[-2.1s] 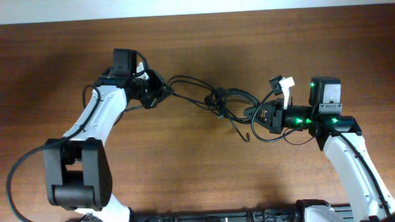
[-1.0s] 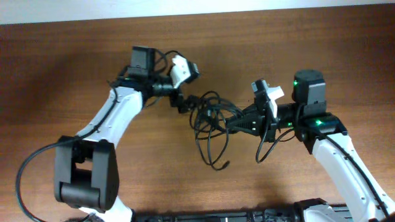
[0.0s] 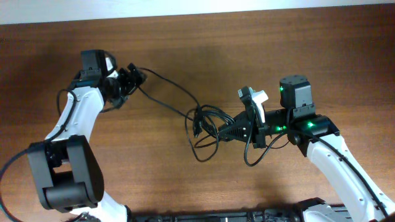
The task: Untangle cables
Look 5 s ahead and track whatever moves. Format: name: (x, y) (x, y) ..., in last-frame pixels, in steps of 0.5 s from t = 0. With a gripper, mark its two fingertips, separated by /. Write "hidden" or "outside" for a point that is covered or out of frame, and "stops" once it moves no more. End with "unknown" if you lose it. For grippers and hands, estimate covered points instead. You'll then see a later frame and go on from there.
black cable: (191, 114) (210, 110) (205, 124) (199, 135) (202, 135) (202, 134) (195, 130) (178, 118) (172, 105) (193, 108) (182, 100)
black cable: (206, 125) (214, 113) (205, 123) (200, 134) (203, 134) (202, 133) (196, 130) (180, 118) (174, 107) (195, 111) (191, 104)
black cable with silver plugs: (205, 131) (213, 120) (205, 133) (200, 147) (201, 148) (200, 148) (195, 146) (183, 130) (181, 115) (204, 124) (214, 121)
robot's left gripper: (130, 95)/(147, 76) (189, 85)/(211, 98) (158, 67)/(176, 81) (163, 85)/(179, 95) (190, 90)/(197, 116) (195, 95)/(196, 125) (199, 100)/(198, 120) (162, 94)/(162, 94) (144, 101)/(144, 101) (190, 98)/(190, 98) (155, 93)/(155, 93)
robot's right gripper: (219, 132)/(219, 132) (219, 131)/(219, 130) (214, 119)/(214, 119) (204, 127)/(204, 127) (201, 131)/(201, 131) (200, 131)/(200, 131) (195, 140)/(195, 139) (187, 126)/(196, 120) (194, 130)/(211, 126) (194, 127)/(209, 118) (250, 116)/(250, 116)

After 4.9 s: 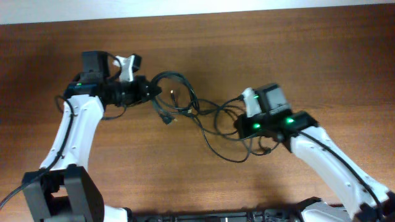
black cable: (184, 101) (174, 94) (220, 115) (220, 115) (218, 103) (209, 75) (142, 69) (62, 106) (37, 100) (36, 105) (37, 104)
black cable: (191, 106) (188, 96) (233, 123) (233, 124) (233, 126) (228, 130) (233, 117) (284, 99) (269, 99) stops
black cable with silver plugs: (211, 123) (225, 112) (259, 137) (259, 138) (259, 139) (253, 139) (253, 132) (288, 131) stops
robot's left gripper: (162, 90)/(162, 90) (149, 88)/(149, 88) (193, 97)/(204, 103) (194, 84)/(211, 89) (217, 82)/(217, 82) (205, 43)/(205, 43) (102, 37)/(102, 37) (25, 62)/(25, 62) outside (21, 94)/(40, 69) (112, 74)/(137, 62)
robot's right gripper: (237, 125)/(237, 125) (290, 118)/(299, 121) (259, 115)/(278, 116) (257, 116)/(275, 119) (256, 118)/(275, 120) (215, 125)/(232, 114) (217, 126)/(217, 126) (290, 114)/(292, 114) (271, 116)/(283, 118) (266, 116)/(286, 120) (259, 115)/(284, 121)

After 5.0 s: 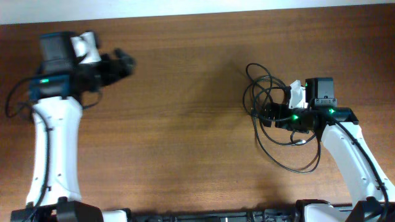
black cable: (269, 99) (269, 99) (269, 99) (269, 99) (263, 97) (222, 89) (188, 84) (182, 87) (177, 80) (174, 71) (176, 70)
black cable with silver plugs: (285, 131) (285, 131) (285, 131) (285, 131) (283, 131) (248, 126) (226, 117) (218, 117) (208, 115) (201, 111) (202, 111)
robot's left gripper: (112, 74)/(137, 62) (171, 81)/(201, 83) (181, 83)/(212, 88) (242, 82)/(269, 91) (270, 96)/(270, 96) (225, 59)/(225, 59) (173, 26)/(173, 26) (170, 23)/(170, 23) (173, 48)/(177, 49) (141, 94)/(163, 82) (178, 110)/(186, 105)
robot's right gripper: (259, 115)/(284, 121) (259, 115)/(284, 121) (258, 102)/(283, 105) (301, 102)/(317, 114) (292, 117)/(307, 131) (269, 119)/(287, 125) (223, 137)/(243, 135) (209, 117)/(228, 110) (196, 137)/(216, 126) (201, 132)/(224, 125) (201, 132)/(224, 125)

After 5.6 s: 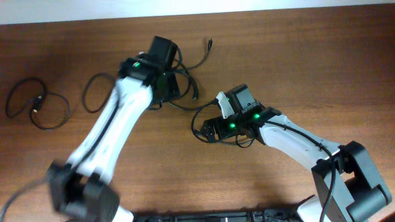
black cable: (179, 69) (172, 67) (172, 67) (172, 65) (172, 62) (174, 64) (178, 68) (174, 74) (177, 76) (163, 75) (124, 70)
black cable with silver plugs: (202, 111) (206, 113) (209, 123) (209, 133) (211, 140) (216, 148) (221, 154) (221, 158) (231, 154) (240, 152) (247, 155)
robot's left gripper: (165, 97)/(165, 97) (163, 113)/(176, 101) (176, 115)/(176, 115) (178, 95)/(178, 95) (188, 101)/(188, 101) (186, 91)/(198, 86) (182, 110)/(204, 98) (186, 109)/(186, 109) (167, 116)/(180, 91) (199, 100)/(199, 100) (111, 41)/(111, 41)
robot's right gripper: (201, 132)/(224, 125) (202, 135)/(225, 129) (203, 136)/(226, 130) (201, 136)/(214, 118) (193, 126)/(204, 106) (217, 122)/(218, 122) (222, 121)/(222, 121) (224, 124)/(224, 124) (253, 111)/(253, 111) (246, 118)/(246, 118) (296, 106)/(296, 106)

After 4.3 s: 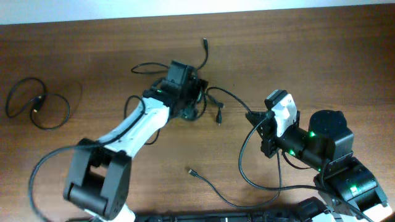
black cable: (179, 77) (140, 72) (100, 68) (85, 70) (105, 63) (116, 61) (109, 59) stops
black cable with silver plugs: (238, 151) (245, 154) (252, 157) (252, 157) (252, 157) (251, 156) (239, 145) (201, 120) (201, 120) (201, 120) (208, 106)
robot's left gripper: (197, 111)/(206, 87) (149, 63)/(149, 63) (16, 11)/(16, 11) outside (190, 21)/(190, 21) (132, 42)/(133, 41) (144, 50)/(169, 41) (164, 66)/(187, 58) (207, 136)/(228, 155) (209, 140)/(232, 156) (224, 168)/(224, 168)
robot's right gripper: (248, 114)/(248, 114) (309, 106)/(309, 106) (270, 102)/(270, 102) (263, 103)/(263, 103) (262, 104)/(262, 104) (262, 104)/(262, 104) (243, 86)/(243, 86) (243, 92)/(272, 85) (303, 113)/(341, 117) (303, 115)/(340, 119) (302, 118)/(339, 122)

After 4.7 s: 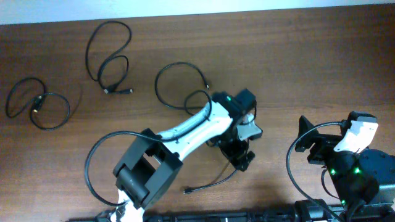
black cable with silver plugs: (201, 120) (212, 97) (217, 79) (194, 82) (186, 81) (175, 88) (169, 98) (174, 109) (165, 131) (163, 137) (162, 139)
robot's left gripper: (227, 150)/(245, 169) (234, 120)/(234, 120) (260, 58)/(260, 58) (220, 53)/(220, 53) (213, 55)/(213, 55) (191, 63)/(191, 63) (198, 50)/(198, 50) (183, 58)/(183, 58) (189, 108)/(189, 108) (169, 119)/(198, 122) (176, 135)/(187, 133)
robot's right gripper: (302, 118)/(339, 122) (302, 118)/(339, 122) (307, 118)/(345, 124) (308, 118)/(345, 125) (308, 118)/(345, 125) (307, 118)/(345, 125) (306, 120)/(343, 126) (298, 116)/(334, 123) (298, 117)/(334, 123) (297, 120)/(333, 126) (297, 121)/(333, 127)

